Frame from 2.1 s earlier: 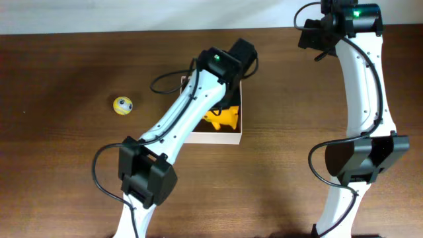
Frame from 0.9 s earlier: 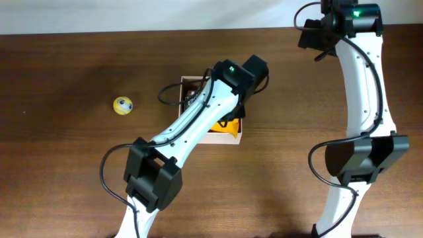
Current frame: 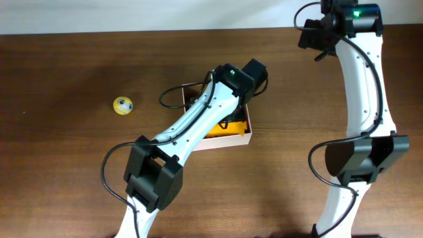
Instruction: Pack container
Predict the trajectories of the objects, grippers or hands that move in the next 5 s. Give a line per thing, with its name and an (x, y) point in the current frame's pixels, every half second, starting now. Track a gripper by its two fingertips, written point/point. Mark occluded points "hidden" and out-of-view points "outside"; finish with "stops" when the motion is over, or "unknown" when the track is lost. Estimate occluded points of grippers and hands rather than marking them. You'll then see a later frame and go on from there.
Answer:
robot's left gripper: (208, 118)/(226, 117) (214, 105)/(233, 106) (226, 117)/(235, 118) (229, 120)/(237, 121) (230, 126)/(238, 127) (232, 130)/(240, 131) (233, 131)/(241, 132) (238, 120)/(246, 122) (230, 102)/(246, 104) (149, 78)/(174, 75) (116, 95)/(139, 89)

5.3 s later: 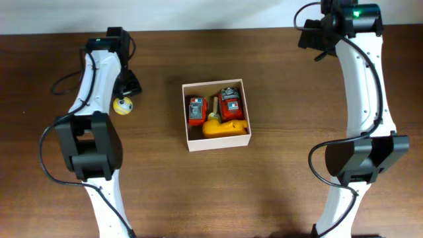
yellow ball: (123, 106) (124, 106) (126, 107) (126, 107) (126, 107) (122, 100) (135, 83) (174, 78) (192, 93) (191, 117) (192, 128)
robot's left gripper: (107, 103)/(130, 97) (110, 101)/(132, 96) (116, 104)/(135, 100) (117, 109)/(135, 105) (122, 108)/(131, 107) (120, 107)/(129, 105) (123, 81)/(133, 80) (174, 77)/(182, 76) (198, 93)/(207, 93) (188, 122)/(197, 122) (189, 124)/(198, 125)

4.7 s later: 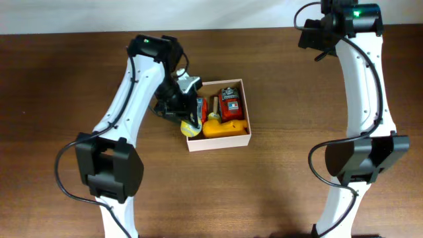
robot's left gripper: (187, 125)/(196, 126) (189, 125)/(198, 126) (189, 128)/(199, 130) (186, 126)/(203, 130) (186, 122)/(205, 126) (188, 105)/(207, 110) (187, 125)/(206, 130) (193, 124)/(211, 132) (190, 134)/(208, 142) (192, 133)/(209, 140) (194, 114)/(213, 122)

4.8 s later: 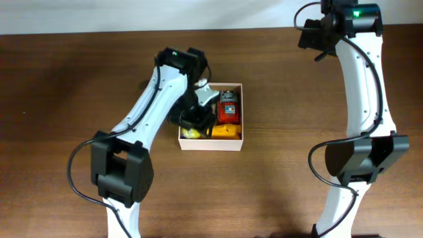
robot's left gripper: (191, 130)/(209, 137) (171, 94)/(195, 101) (105, 73)/(138, 66) (90, 75)/(123, 67) (78, 59)/(114, 48) (7, 14)/outside (59, 98)/(102, 88) (77, 139)/(116, 130) (89, 154)/(125, 146) (92, 157)/(127, 149) (92, 157)/(127, 149)

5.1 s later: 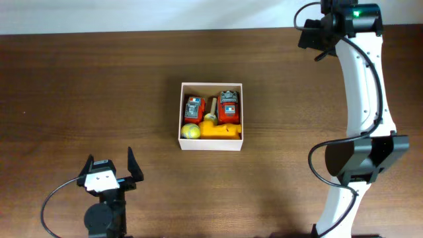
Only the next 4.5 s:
robot's right gripper: (310, 41)/(344, 50) (307, 59)/(343, 67) (343, 49)/(390, 61) (317, 111)/(353, 118) (302, 143)/(333, 146) (299, 147)/(332, 147) stops

